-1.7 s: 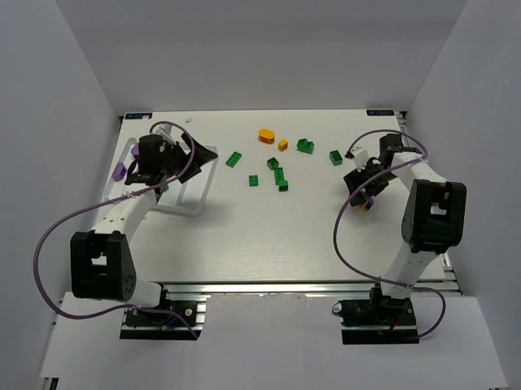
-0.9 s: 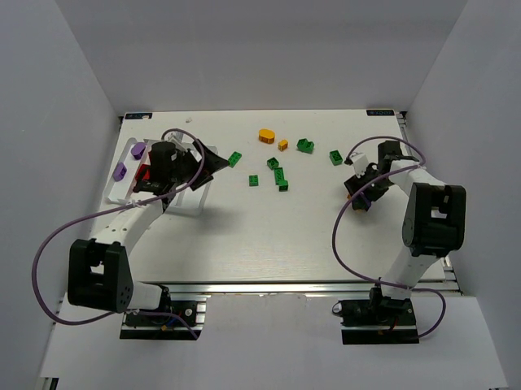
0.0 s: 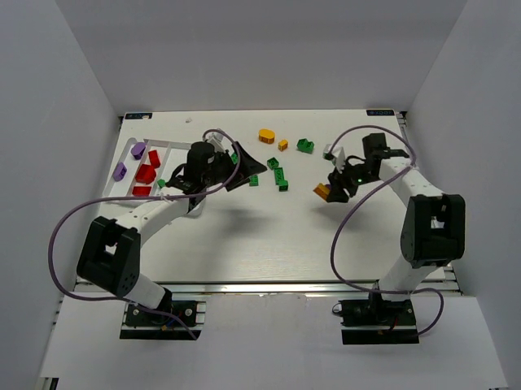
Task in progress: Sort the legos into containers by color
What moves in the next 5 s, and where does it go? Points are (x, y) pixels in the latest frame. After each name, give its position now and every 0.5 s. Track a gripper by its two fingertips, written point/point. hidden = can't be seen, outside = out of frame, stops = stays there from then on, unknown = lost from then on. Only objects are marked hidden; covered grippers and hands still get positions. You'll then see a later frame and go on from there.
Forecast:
orange rectangular brick: (322, 192) (301, 189) (280, 186) (277, 185) (275, 185) (273, 186) (270, 189) (263, 194) (257, 196) (249, 199) (242, 198)
purple brick: (329, 188) (308, 185) (287, 182) (284, 181) (283, 181) (280, 182) (277, 186) (271, 192) (264, 193) (256, 196) (249, 195)
robot's left gripper: (250, 178)/(265, 168) (260, 177)/(276, 168) (264, 182)/(279, 174) (267, 183)/(280, 176) (270, 183)/(279, 178) (272, 182)/(278, 179) (269, 186)/(276, 184) (259, 190)/(266, 189) (252, 190)/(260, 189) (244, 193)/(252, 193) (236, 191)/(245, 192)
robot's right gripper: (326, 200)/(330, 191) (290, 198)/(292, 186) (282, 193)/(285, 182) (280, 191)/(283, 180) (279, 191)/(282, 180) (276, 191)/(279, 181) (274, 194)/(281, 174) (282, 196)/(286, 175) (286, 199)/(289, 178) (287, 201)/(289, 179) (286, 205)/(286, 183)

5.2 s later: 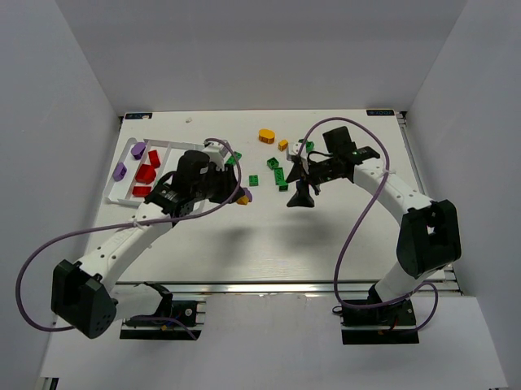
orange rectangular brick: (240, 198) (237, 201) (239, 201) (241, 203) (242, 204) (242, 204) (235, 204) (214, 196) (177, 177) (188, 177) (191, 178)
purple brick: (247, 195) (243, 197) (243, 197) (245, 198) (246, 198) (246, 198) (248, 192) (255, 183) (260, 181) stops
robot's left gripper: (235, 191)/(244, 192) (232, 193)/(241, 195) (233, 192)/(242, 196) (236, 194)/(244, 200) (237, 194)/(245, 201) (237, 194)/(244, 200) (230, 197)/(237, 204) (199, 186)/(209, 187) (170, 174)/(180, 170) (183, 175)/(192, 173) (187, 176)/(196, 173)
robot's right gripper: (286, 205)/(286, 182) (278, 206)/(274, 183) (259, 211)/(251, 191) (255, 210)/(246, 191) (249, 207)/(242, 193) (246, 202)/(242, 195) (250, 196)/(247, 189) (259, 191)/(259, 184) (262, 187)/(263, 179) stops

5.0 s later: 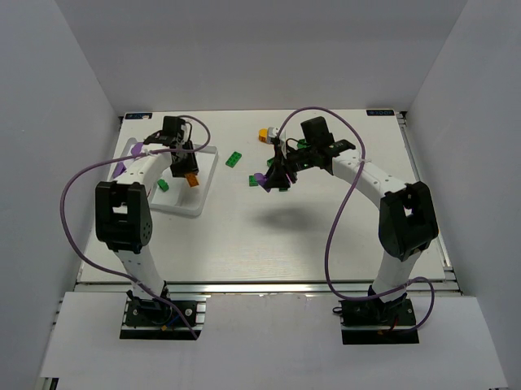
purple brick: (262, 181) (263, 181) (262, 180) (255, 181) (253, 182) (252, 183) (250, 184) (250, 184) (248, 186) (229, 191) (184, 186)
robot's left gripper: (187, 176)/(196, 173) (184, 174)/(200, 171) (182, 173)/(204, 163) (225, 188)/(241, 178) (234, 183)/(248, 172) (238, 182)/(252, 171) (243, 184)/(255, 174) (246, 186)/(256, 179) (250, 184)/(254, 181) (233, 194)/(239, 191) (174, 175)/(180, 171)
robot's right gripper: (263, 186)/(264, 178) (264, 185)/(265, 178) (264, 184)/(265, 177) (254, 188)/(256, 180) (254, 187)/(256, 178) (253, 188)/(255, 179) (250, 188)/(252, 179) (250, 188)/(251, 179) (250, 191)/(251, 180) (250, 194)/(254, 172) (257, 196)/(260, 174)

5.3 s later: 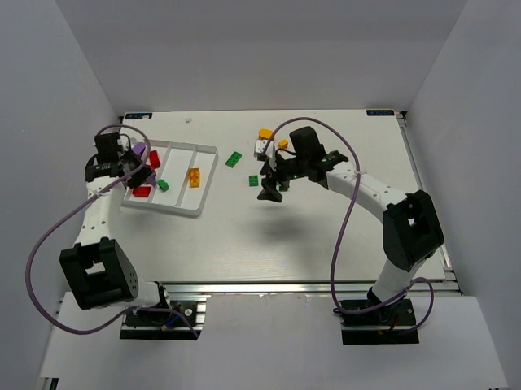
purple brick: (150, 178) (128, 177) (121, 179) (122, 180) (122, 180) hidden hidden hidden hidden hidden hidden
robot's left gripper: (149, 177)/(154, 173) (120, 175)/(124, 170) (112, 179)/(117, 174) (112, 189)/(123, 176) (116, 187)/(132, 168) (160, 174)/(178, 160) (168, 178)/(185, 164) (169, 183)/(186, 169) (169, 187)/(185, 172) (171, 189)/(185, 172) (189, 186)/(203, 171)
robot's right gripper: (257, 197)/(260, 174) (262, 197)/(266, 174) (272, 192)/(277, 171) (275, 189)/(280, 169) (281, 168)/(294, 151) (293, 153)/(306, 146) (278, 149)/(291, 137) (267, 142)/(280, 129) (260, 142)/(273, 131) (261, 141)/(269, 134) (260, 146)/(266, 138)

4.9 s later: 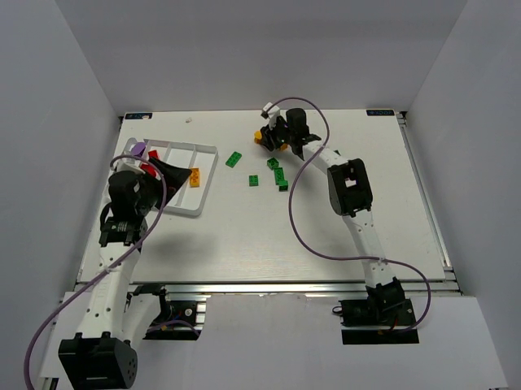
orange oval brick: (261, 137) (262, 137) (257, 152) (249, 171) (242, 175) (238, 174) (234, 171) (222, 165) (193, 156) (198, 156) (208, 157)
robot's left gripper: (176, 187)/(190, 171) (206, 183)/(220, 169) (217, 180)/(232, 168) (220, 177)/(235, 165) (225, 177)/(237, 167) (231, 178)/(241, 168) (235, 175)/(240, 169) (205, 163)/(213, 157) (187, 156)/(196, 151) (188, 159)/(200, 153) (184, 157)/(202, 148)
robot's right gripper: (260, 142)/(267, 135) (260, 143)/(265, 135) (256, 160)/(258, 149) (248, 178)/(247, 166) (240, 181)/(239, 169) (237, 177)/(236, 165) (237, 179)/(236, 167) (250, 181)/(254, 159) (270, 175)/(271, 169) (280, 168)/(284, 158) (277, 143)/(291, 134)

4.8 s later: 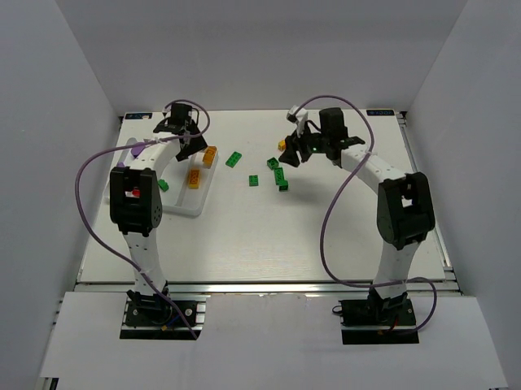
small orange square brick: (282, 145) (282, 145) (282, 145) hidden (280, 148) (252, 161) (198, 183) (188, 194) (186, 200) stops
robot's left gripper: (187, 157)/(202, 149) (174, 164)/(194, 153) (166, 194)/(185, 178) (165, 196)/(183, 180) (164, 196)/(181, 179) (160, 188)/(177, 172) (154, 184)/(173, 168) (154, 188)/(175, 171) (184, 171)/(189, 169) (218, 156)/(236, 155) (230, 153)/(247, 159)
robot's right gripper: (279, 159)/(287, 149) (277, 142)/(295, 133) (277, 149)/(290, 138) (278, 148)/(287, 140) (278, 149)/(284, 144) (253, 151)/(256, 144) (198, 186)/(198, 179) (185, 201)/(188, 188) (209, 171)/(213, 155) (275, 156)/(281, 141) (303, 158)/(310, 143)

